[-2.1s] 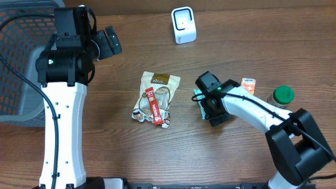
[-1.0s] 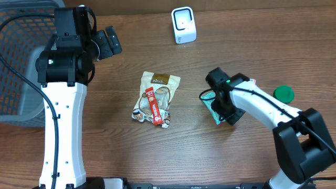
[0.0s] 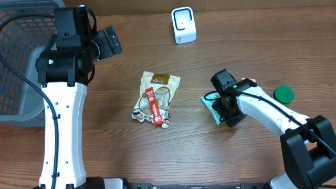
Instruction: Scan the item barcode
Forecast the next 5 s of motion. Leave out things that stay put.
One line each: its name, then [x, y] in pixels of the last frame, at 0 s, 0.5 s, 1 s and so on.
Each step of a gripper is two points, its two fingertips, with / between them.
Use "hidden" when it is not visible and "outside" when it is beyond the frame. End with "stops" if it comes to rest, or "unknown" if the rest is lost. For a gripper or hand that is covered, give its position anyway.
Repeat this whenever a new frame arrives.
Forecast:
teal snack packet: [217, 107] [214, 102] [212, 103] [213, 111] [213, 111] [213, 110] [204, 97] [205, 97] [206, 58] [205, 13] hidden
robot's right gripper: [220, 112]/[230, 122] [218, 109]/[225, 118] [221, 112]/[222, 112] [217, 108]/[234, 112] [216, 113]/[231, 122] [222, 116]/[222, 116] [214, 97]/[214, 97] [215, 96]/[216, 96] [222, 56]/[223, 56] [219, 6]/[220, 6] outside

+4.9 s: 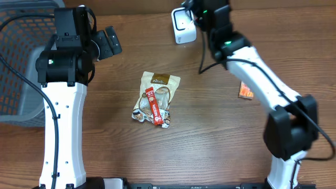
teal snack packet: hidden [202, 2] [192, 9] [189, 11] [192, 11] [191, 15] [191, 14] [200, 30] [215, 63] [224, 89] [225, 92]
robot's right gripper: outside [203, 0]/[203, 0] [191, 10]/[192, 10] [190, 12]/[190, 12] [193, 12]/[193, 12] [190, 18]/[190, 18] [191, 19]/[191, 19] [207, 8]/[207, 8] [227, 75]/[227, 75] [232, 85]/[233, 85] [232, 91]/[232, 91]

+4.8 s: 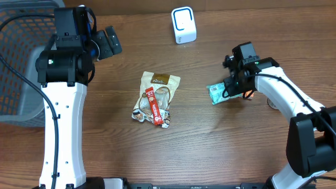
teal snack packet: [224, 92] [222, 93] [224, 95] [229, 95] [235, 93] stops
small orange packet: [247, 88] [249, 88] hidden hidden hidden [255, 82] stops
robot's right gripper: [231, 88]/[232, 88] [226, 92]/[236, 98] [216, 88]/[221, 89] [210, 97]/[214, 97] [230, 96]/[233, 96] [184, 87]/[190, 87] [150, 116]/[158, 111] [151, 116]/[159, 111] [152, 117]/[159, 113] [153, 117]/[159, 114] [155, 119]/[161, 115]

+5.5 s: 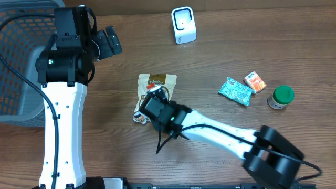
red Nescafe stick sachet: [156, 103] [159, 96] [175, 90] [174, 91] [169, 86] [165, 85] [160, 85] [161, 88] [164, 90] [167, 87] [169, 84]
robot's left gripper: [83, 49]/[113, 38] [83, 49]/[113, 38] [84, 46]/[114, 35] [119, 73]/[144, 62] [145, 80]/[165, 73] [157, 76]/[171, 71] [159, 74]/[159, 74] [153, 85]/[153, 85] [161, 82]/[161, 82] [169, 82]/[169, 81] [159, 83]/[166, 74]
robot's right gripper: [162, 113]/[162, 113] [161, 112]/[161, 112] [182, 99]/[182, 99] [182, 100]/[182, 100] [174, 93]/[174, 93] [172, 93]/[172, 93] [170, 89]/[179, 85] [173, 96]/[185, 89] [166, 105]/[177, 93] [168, 100]/[175, 90] [171, 95]/[172, 93]

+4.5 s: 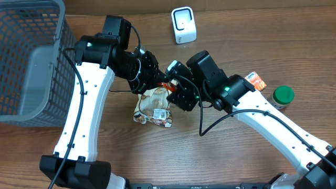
red Nescafe stick sachet: [167, 87] [169, 84] [167, 87] [173, 86] [178, 79] [176, 80] [173, 80] [171, 78] [171, 78] [168, 80] [163, 85]
robot's left gripper: [169, 82]/[169, 81] [159, 83]/[166, 74] [147, 79]/[167, 62] [150, 61]/[161, 55] [156, 65]/[168, 63] [170, 71]/[182, 73] [174, 71]/[182, 72] [168, 73]/[176, 74] [173, 72]/[174, 72] [168, 71]/[168, 71] [160, 75]/[160, 75]
robot's right gripper: [168, 100]/[175, 90] [171, 95]/[172, 93] [163, 106]/[164, 105] [163, 110]/[163, 110] [170, 99]/[171, 98] [166, 101]/[166, 101] [163, 98]/[163, 98] [162, 97]/[162, 97] [162, 97]/[162, 96] [162, 94]/[167, 92] [165, 98]/[170, 95]

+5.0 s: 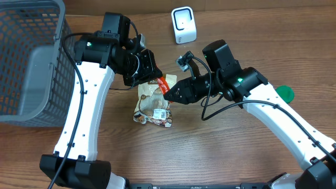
red Nescafe stick sachet: [163, 85] [164, 86] [162, 83] [161, 82] [163, 83] [172, 72] [182, 41] [187, 22] [187, 20] stops
robot's left gripper: [160, 75]/[160, 75] [159, 76]/[159, 76] [144, 77]/[164, 66] [134, 62]/[158, 49] [87, 61]/[113, 46] [83, 61]/[109, 46] stops
robot's right gripper: [165, 98]/[170, 95] [168, 97]/[168, 97] [167, 97]/[168, 97] [170, 101]/[170, 101] [173, 102]/[173, 101] [182, 91]/[182, 91] [195, 43]/[195, 43] [200, 33]/[201, 33] [203, 25]/[203, 25] [205, 30]/[205, 30] [204, 30]/[204, 30]

